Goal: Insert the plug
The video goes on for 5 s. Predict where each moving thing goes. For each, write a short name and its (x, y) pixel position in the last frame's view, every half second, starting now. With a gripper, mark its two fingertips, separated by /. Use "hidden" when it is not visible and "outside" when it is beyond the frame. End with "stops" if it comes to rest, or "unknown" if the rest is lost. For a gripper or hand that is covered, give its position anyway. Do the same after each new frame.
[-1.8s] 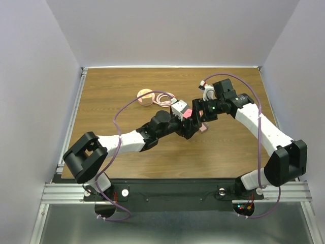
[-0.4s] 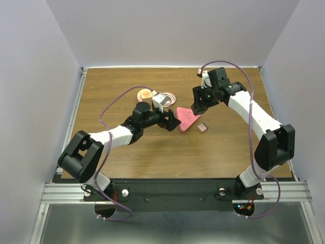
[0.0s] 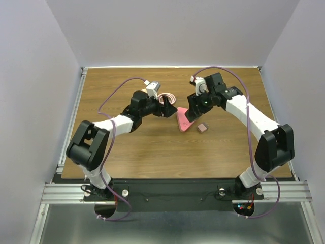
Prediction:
dark green cube plug: (191, 115) (185, 119) (186, 120) (187, 121) (187, 120) (185, 119) (186, 119) (186, 119) (186, 120) (185, 120) (182, 120)
robot's left gripper: (165, 106)/(177, 109) (171, 112)/(182, 114) (175, 114)/(184, 115) (178, 117)/(184, 117) (180, 116)/(183, 116) (181, 115)/(183, 115) stops
robot's right gripper: (188, 115)/(196, 110) (183, 119)/(191, 114) (184, 122)/(192, 117) (184, 122)/(191, 116) (184, 121)/(192, 115) (182, 119)/(191, 113) (181, 118)/(190, 114) (181, 119)/(191, 116) (181, 122)/(191, 120) (180, 122)/(190, 119) (178, 123)/(188, 122)

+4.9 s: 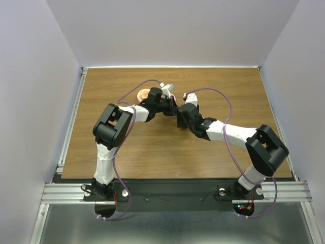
small pink plug adapter: hidden hidden hidden hidden (204, 132) (205, 132) (205, 132) hidden hidden hidden (198, 94)
robot's left gripper: (182, 113)/(182, 113) (181, 112)/(181, 112) (180, 112)/(180, 112) (179, 112)/(179, 113) (159, 99)/(168, 99) (190, 111)/(199, 119) (199, 123)/(207, 133) (201, 122)/(208, 133) (203, 127)/(209, 133) (191, 93)/(197, 92) (195, 100)/(199, 95)
robot's right gripper: (178, 123)/(189, 121) (175, 121)/(186, 120) (174, 119)/(185, 118) (172, 111)/(190, 108) (200, 123)/(218, 124) (221, 112)/(237, 121) (227, 102)/(242, 112) (228, 101)/(243, 111) (236, 98)/(251, 109) (218, 96)/(232, 100) (196, 95)/(210, 94)

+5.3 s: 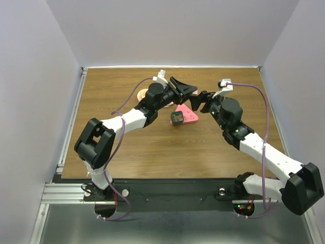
pink triangular power strip: (184, 115) (184, 115) (184, 115) (184, 115) (184, 115) (184, 115) (184, 115) (185, 115) (188, 115) (193, 121) (189, 124)
small pink plug adapter: (194, 92) (195, 92) (195, 92) (202, 92) (209, 92) (212, 93) (212, 94) (211, 96) (205, 106) hidden hidden
robot's left gripper: (193, 93)/(196, 87) (195, 93)/(198, 87) (194, 94)/(197, 88) (195, 98)/(200, 88) (167, 96)/(179, 88) (168, 109)/(185, 106) (167, 116)/(184, 114) (168, 118)/(183, 118) (171, 112)/(182, 116) (178, 112)/(186, 120) (172, 110)/(182, 122)
robot's right gripper: (190, 95)/(204, 94) (191, 94)/(203, 94) (192, 92)/(198, 91) (201, 90)/(207, 89) (208, 93)/(214, 94) (210, 94)/(215, 94) (211, 95)/(216, 96) (210, 95)/(216, 96) (204, 106)/(209, 106) (202, 122)/(206, 121) (203, 118)/(208, 117)

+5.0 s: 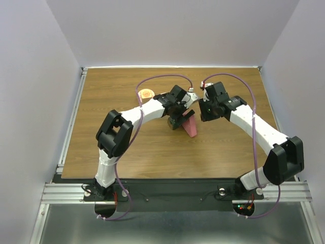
pink triangular power strip: (189, 125) (191, 122) (193, 120) (192, 113) (189, 108) (185, 104) (183, 106) (181, 107) (176, 108) (178, 110) (183, 117)
dark green cube plug: (175, 123) (177, 123) (180, 122) (185, 122) (186, 118) (187, 113) (188, 112) (188, 112) (183, 111) (184, 113) (189, 120)
robot's left gripper: (172, 110)/(182, 122) (175, 106)/(185, 118) (184, 101)/(193, 113) (188, 104)/(194, 112) (186, 102)/(189, 105) (180, 105)/(186, 104) (176, 105)/(187, 103) (171, 106)/(182, 105) (161, 107)/(173, 105) (164, 108)/(171, 108) (172, 115)/(179, 115)
robot's right gripper: (203, 117)/(208, 116) (203, 116)/(209, 115) (205, 114)/(210, 113) (208, 116)/(214, 115) (208, 116)/(213, 115) (205, 115)/(210, 114) (204, 113)/(209, 112) (200, 107)/(205, 106) (199, 106)/(204, 106) (188, 96)/(193, 95) (184, 100)/(189, 99)

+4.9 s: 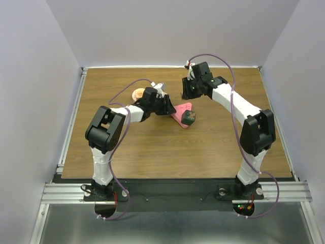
pink triangular power strip: (183, 114) (185, 124) (187, 135) stops
dark green cube plug: (188, 117) (191, 128) (194, 139) (193, 139) (193, 139) (194, 140) (195, 137) (196, 136) stops
small pink plug adapter: (183, 96) (190, 102) (197, 108) (209, 130) (204, 146) (202, 151) (202, 147) (199, 134) (191, 118) (186, 116) (184, 120)
robot's left gripper: (169, 112)/(176, 112) (172, 124)/(179, 124) (172, 133)/(180, 133) (170, 126)/(182, 126) (172, 125)/(184, 126) (172, 127)/(184, 127) (169, 131)/(181, 132) (168, 132)/(180, 132) (167, 127)/(178, 128) (164, 136)/(177, 138) (170, 137)/(181, 139)
robot's right gripper: (183, 97)/(187, 96) (189, 104)/(193, 103) (195, 108)/(200, 108) (207, 130)/(212, 130) (202, 152)/(206, 151) (197, 152)/(202, 151) (199, 147)/(204, 147) (196, 138)/(201, 137) (190, 117)/(194, 115) (185, 116)/(189, 114) (184, 121)/(188, 119)

